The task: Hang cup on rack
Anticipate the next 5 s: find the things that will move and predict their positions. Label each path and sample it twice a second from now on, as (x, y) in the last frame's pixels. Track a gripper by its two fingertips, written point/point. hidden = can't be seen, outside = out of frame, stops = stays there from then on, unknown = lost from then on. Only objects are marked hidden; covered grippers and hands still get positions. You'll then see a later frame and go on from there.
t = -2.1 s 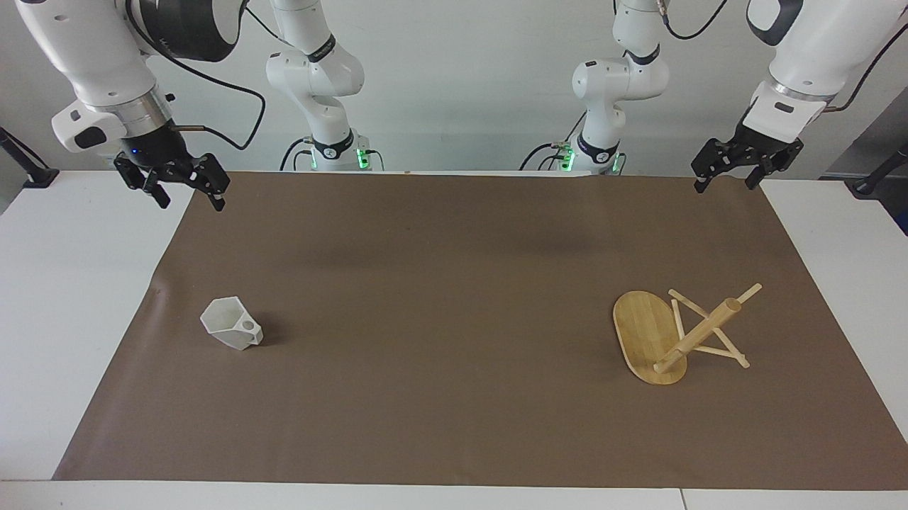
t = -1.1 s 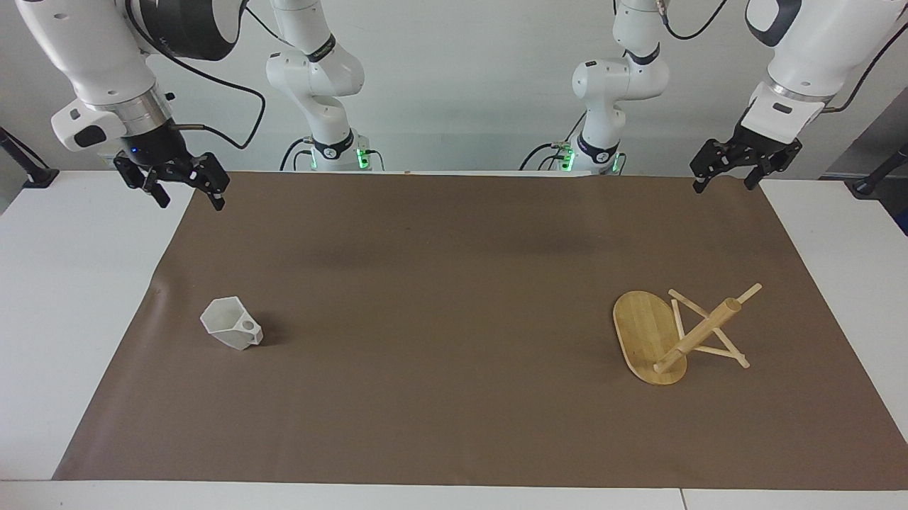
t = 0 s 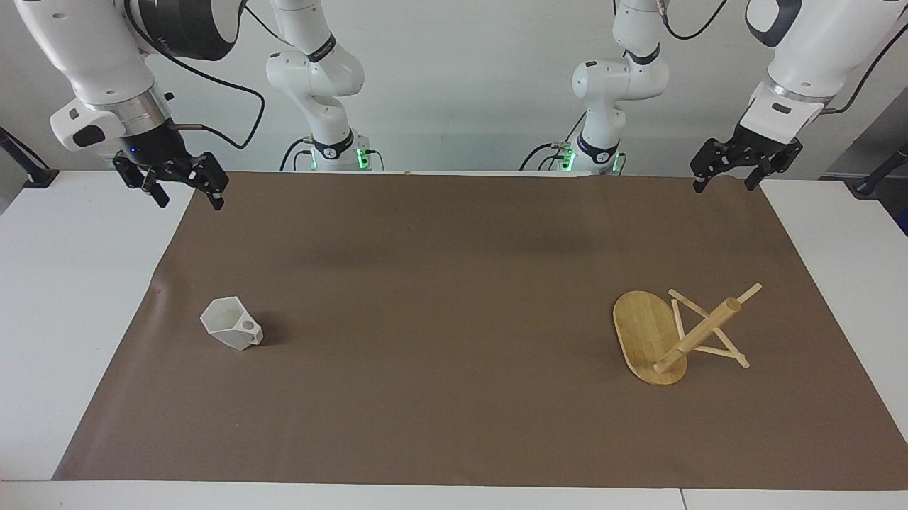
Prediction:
robot's right gripper: (168, 204)/(219, 207) (168, 204)/(219, 207) (168, 204)/(219, 207) (168, 204)/(219, 207) (168, 204)/(219, 207) (168, 205)/(219, 207) (170, 220)/(219, 223) (170, 239)/(216, 244) (168, 263)/(211, 269) (163, 288)/(206, 295) (168, 304)/(210, 311)

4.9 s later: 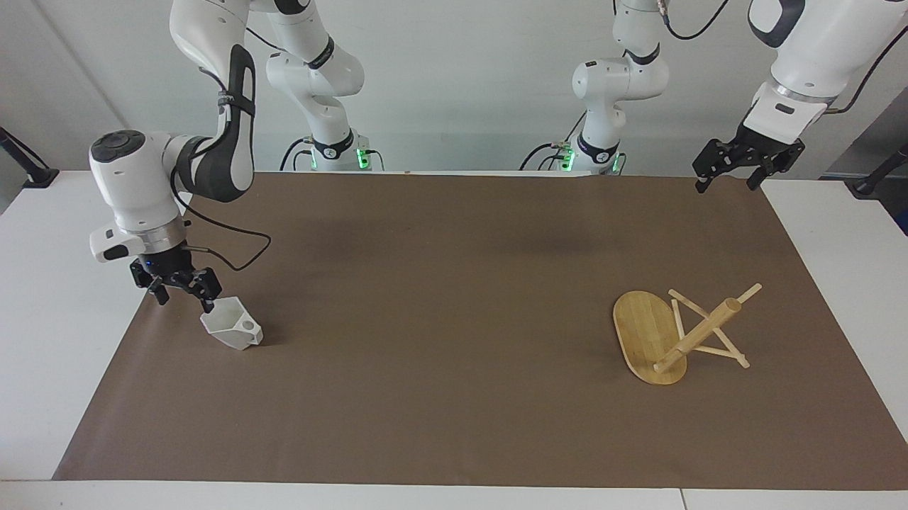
white hexagonal cup: (231, 323) (231, 323) (231, 323) (231, 323) (227, 322) (226, 320) (229, 314) (231, 308) (252, 288) (298, 242) (373, 202)
robot's left gripper: (703, 187)/(751, 183) (703, 187)/(751, 183) (703, 187)/(751, 183) (703, 187)/(751, 183) (703, 187)/(751, 183) (703, 187)/(751, 183) (703, 187)/(751, 183) (702, 187)/(750, 183) (683, 172)/(728, 168) (631, 153)/(668, 142) (587, 169)/(598, 140)
robot's right gripper: (167, 303)/(209, 310) (175, 308)/(217, 315) (181, 313)/(221, 320) (185, 315)/(219, 321) (199, 320)/(207, 321) (202, 320)/(205, 320) (206, 314)/(208, 314) (218, 299)/(220, 300) (252, 265)/(254, 265) (283, 230)/(285, 230) (346, 211)/(348, 210)

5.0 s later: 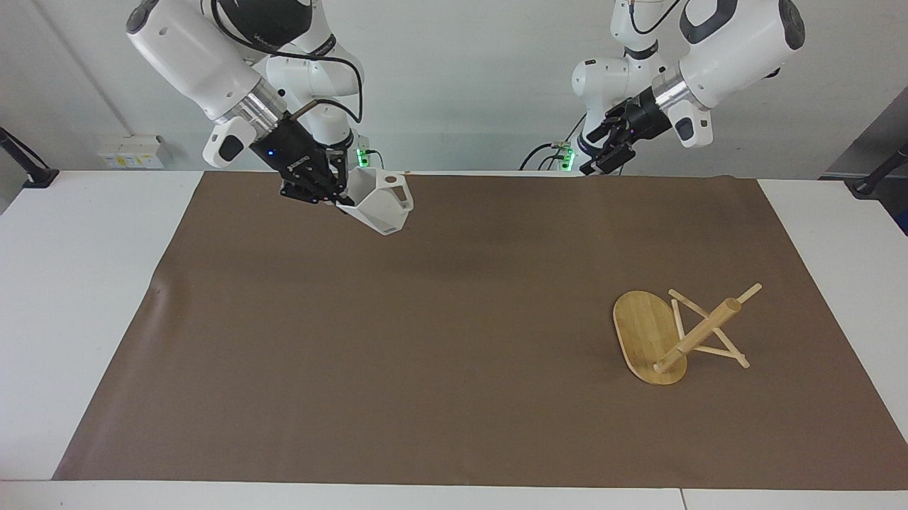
white hexagonal cup: (377, 201) (430, 181) (483, 173) (513, 163) (521, 162) (521, 162) (521, 162) (521, 162) (521, 162) (534, 171) (550, 182)
robot's left gripper: (586, 169)/(596, 140) (583, 184)/(570, 150) (568, 196)/(551, 160) (552, 196)/(535, 159) (541, 192)/(526, 155) (540, 192)/(523, 155) (534, 196)/(518, 160) (528, 194)/(516, 166) (529, 195)/(516, 166) (539, 201)/(527, 173) (575, 215)/(561, 187)
robot's right gripper: (349, 210)/(351, 209) (410, 192)/(412, 191) (454, 184)/(457, 182) (484, 175)/(486, 174) (493, 174)/(495, 173) (493, 174)/(495, 173) (493, 175)/(495, 173) (493, 175)/(495, 173) (489, 177)/(498, 171) (470, 182)/(508, 157) (469, 182)/(509, 156)

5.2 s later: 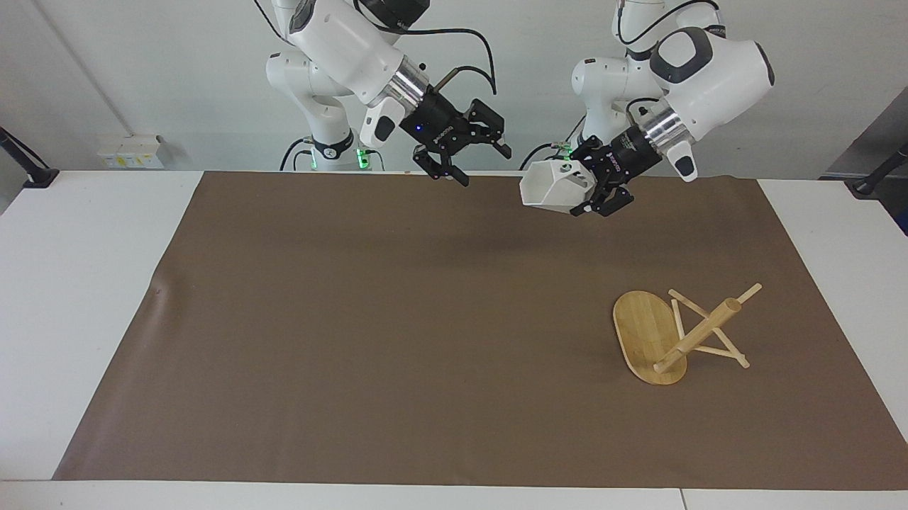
white hexagonal cup: (555, 186) (595, 227) (623, 278) (631, 291) (637, 299) (641, 305) (645, 308) (653, 311) (665, 315) (670, 317) (674, 323)
robot's left gripper: (594, 224)/(576, 196) (624, 254)/(597, 231) (642, 282)/(610, 263) (652, 291)/(618, 274) (655, 302)/(621, 285) (661, 309)/(625, 293) (664, 311)/(628, 296) (671, 312)/(635, 298) (674, 313)/(638, 301) (679, 316)/(644, 305) (690, 314)/(644, 300)
robot's right gripper: (469, 182)/(508, 156) (451, 194)/(492, 171) (412, 213)/(454, 195) (362, 230)/(404, 215) (317, 242)/(363, 231) (272, 251)/(322, 238) (245, 252)/(297, 240) (233, 240)/(284, 227) (219, 219)/(270, 207) (207, 204)/(257, 193) (191, 197)/(244, 190)

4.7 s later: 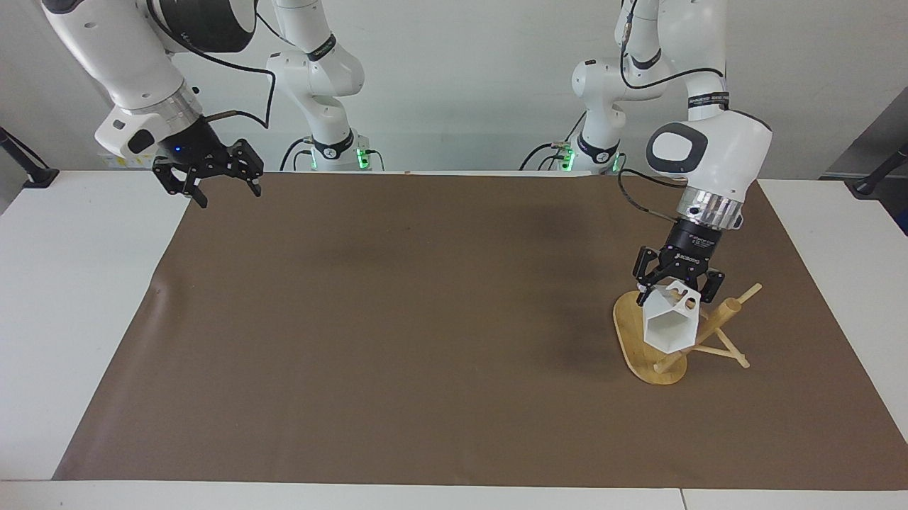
robot's left gripper: (681, 316)/(643, 304) (696, 314)/(649, 300) (713, 297)/(664, 280) (737, 264)/(685, 245) (750, 248)/(707, 219) (750, 239)/(734, 210) (735, 232)/(747, 211) (714, 220)/(749, 207) (699, 189)/(747, 185) (697, 168)/(749, 166) (693, 176)/(743, 174)
robot's right gripper: (197, 199)/(249, 190) (193, 196)/(245, 192) (195, 194)/(246, 193) (187, 194)/(238, 195) (181, 194)/(230, 194) stops

